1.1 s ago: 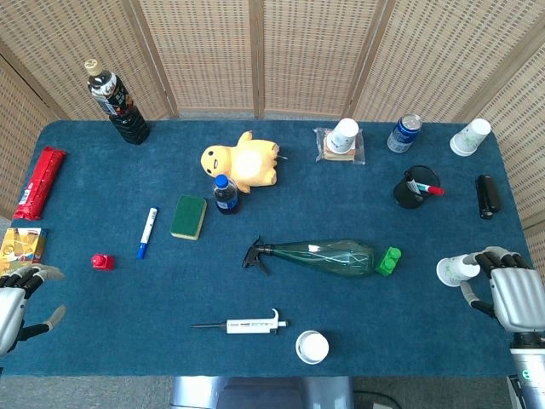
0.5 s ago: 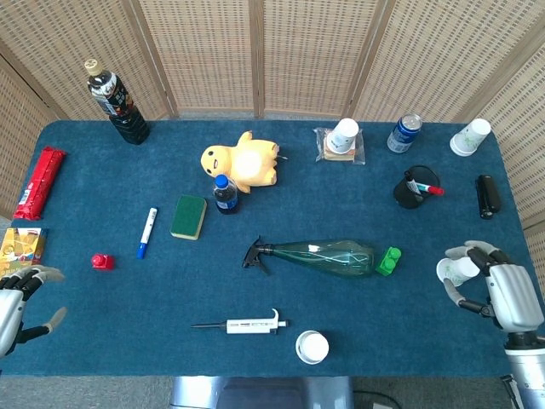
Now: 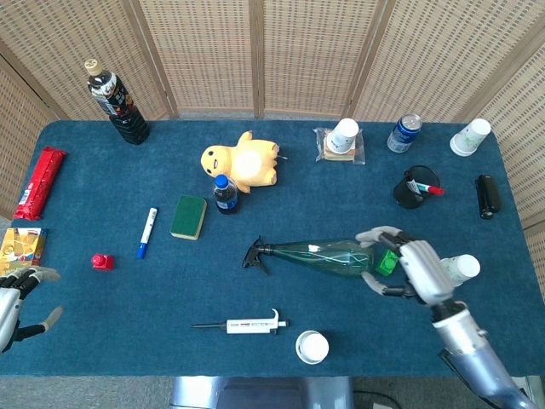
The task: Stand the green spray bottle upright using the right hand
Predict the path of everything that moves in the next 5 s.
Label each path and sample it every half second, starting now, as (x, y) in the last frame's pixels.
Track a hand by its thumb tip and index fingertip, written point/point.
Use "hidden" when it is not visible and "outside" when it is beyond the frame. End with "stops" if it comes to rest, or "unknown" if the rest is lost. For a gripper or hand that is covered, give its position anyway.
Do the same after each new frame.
green spray bottle: (318, 256) (318, 256) (318, 256) (318, 256) (318, 256) (322, 254) (308, 230) (321, 200) (330, 196) (325, 202) (330, 207)
left hand: (61, 308)/(60, 277) (62, 307)/(61, 275) (65, 304)/(64, 273) (64, 304)/(64, 273) (63, 305)/(62, 275) (62, 306)/(61, 276) (66, 304)/(65, 273) (67, 304)/(68, 273) stops
right hand: (364, 273)/(357, 237) (312, 268)/(301, 223) (290, 268)/(275, 222) (289, 273)/(270, 227) (294, 268)/(282, 232) (295, 263)/(285, 237) (288, 240)/(285, 208) (309, 198)/(323, 167) (329, 190)/(349, 164) (321, 201)/(340, 173) (324, 209)/(344, 181)

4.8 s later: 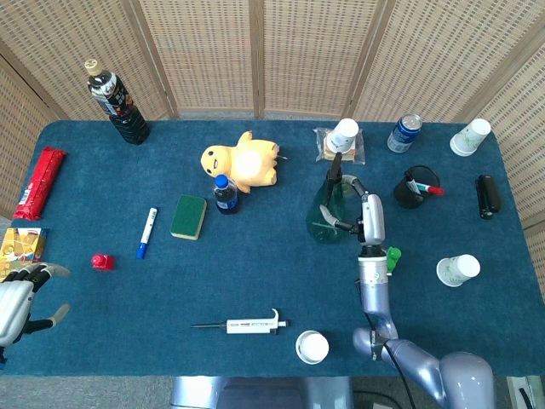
green spray bottle: (328, 205) (333, 210) (333, 213) stops
left hand: (68, 305)/(69, 273) (72, 306)/(73, 273) (74, 307)/(75, 274) (74, 308)/(76, 274) (75, 307)/(77, 274) (76, 307)/(78, 273) (76, 306)/(78, 273) (76, 306)/(78, 273) (78, 305)/(80, 271) (80, 303)/(82, 269) (76, 303)/(77, 269)
right hand: (321, 206)/(340, 178) (330, 212)/(350, 185) (329, 216)/(350, 188) (324, 221)/(345, 189) (323, 221)/(344, 188) (324, 222)/(341, 185) (324, 219)/(338, 177) (329, 216)/(339, 175) (340, 216)/(351, 171) (368, 221)/(382, 180) (401, 226)/(416, 196)

